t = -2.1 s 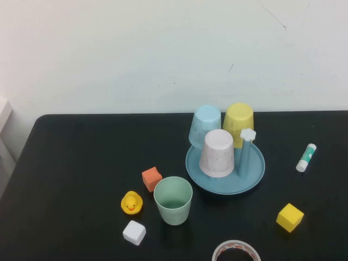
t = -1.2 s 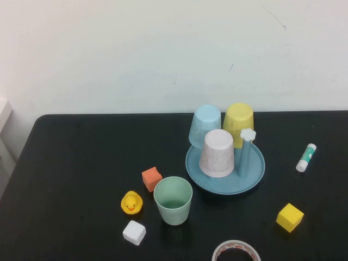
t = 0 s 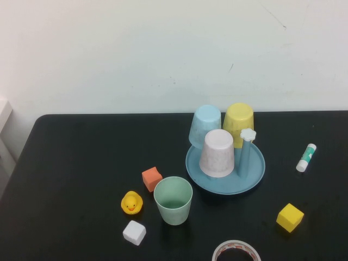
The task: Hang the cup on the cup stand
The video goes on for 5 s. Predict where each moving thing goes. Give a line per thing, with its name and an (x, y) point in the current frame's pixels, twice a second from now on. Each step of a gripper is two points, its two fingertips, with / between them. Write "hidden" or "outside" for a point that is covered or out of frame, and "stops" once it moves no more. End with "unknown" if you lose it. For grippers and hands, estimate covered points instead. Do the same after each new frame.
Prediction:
green cup: (173, 200) (173, 200) (173, 200) (173, 200) (173, 200) (173, 200) (177, 203) (172, 196) (155, 181) (117, 170) (76, 171)
robot's left gripper: outside outside outside outside outside outside outside outside outside (18, 181)/outside (24, 183)/outside
robot's right gripper: outside outside outside outside (265, 191)/(267, 191) (180, 177)/(197, 173) (180, 198)/(196, 194) (182, 205)/(183, 204) (165, 149)/(166, 148) (126, 118)/(127, 116) (74, 123)/(75, 121)

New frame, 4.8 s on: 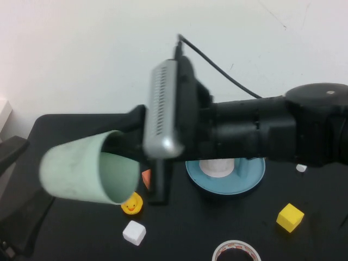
green cup: (90, 168) (55, 176) (45, 190) (45, 193) (45, 192) (43, 189) (39, 189) (39, 194) (39, 198) (65, 157) (91, 115)
robot's left gripper: (25, 183)/outside (24, 183)/outside (16, 180)/outside (15, 179)/outside (11, 178)/outside (7, 176)/outside outside outside (0, 175)/outside outside (44, 62)/(76, 82)
robot's right gripper: (91, 130)/(92, 128) (55, 136)/(56, 134) (44, 149)/(44, 147) (44, 151)/(45, 145) (49, 154)/(55, 135) (50, 156)/(58, 135) (51, 156)/(59, 133) (62, 163)/(71, 140) (148, 238)/(146, 214) (268, 258)/(266, 231) outside

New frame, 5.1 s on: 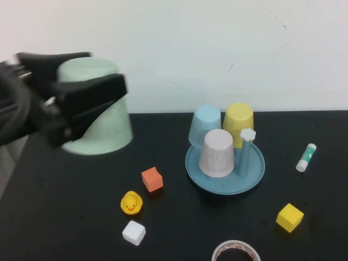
green cup: (96, 107) (169, 105) (243, 102) (263, 110) (265, 122) (263, 126) (258, 134) (253, 142) stops
robot's left gripper: (68, 55)/(96, 74) (173, 13)/(201, 28) (244, 49)/(268, 65) (252, 63)/(273, 78) (254, 76)/(275, 89) (249, 85)/(271, 94) (249, 86)/(271, 95) (248, 76)/(271, 86) (258, 11)/(260, 13) outside outside

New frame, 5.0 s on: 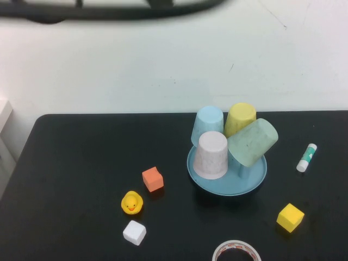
green cup: (253, 142) (253, 142) (253, 142) (253, 142) (253, 142) (252, 143) (251, 144) (251, 144) (253, 144) (261, 147) (257, 147)
robot's right gripper: outside (284, 136)/(292, 125) (335, 94)/(335, 94) (305, 128)/(305, 128) (283, 137)/(283, 137) (276, 134)/(276, 134) (277, 117)/(277, 117) (259, 110)/(259, 110) (241, 127)/(241, 127) (241, 136)/(241, 136) (258, 61)/(258, 61)

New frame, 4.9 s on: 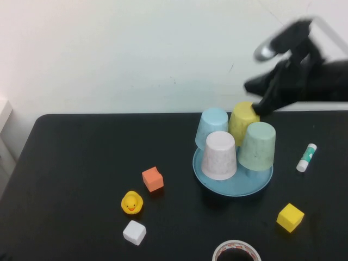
robot's right gripper: (251, 78)/(251, 78) (326, 69)/(326, 69) outside outside outside stops

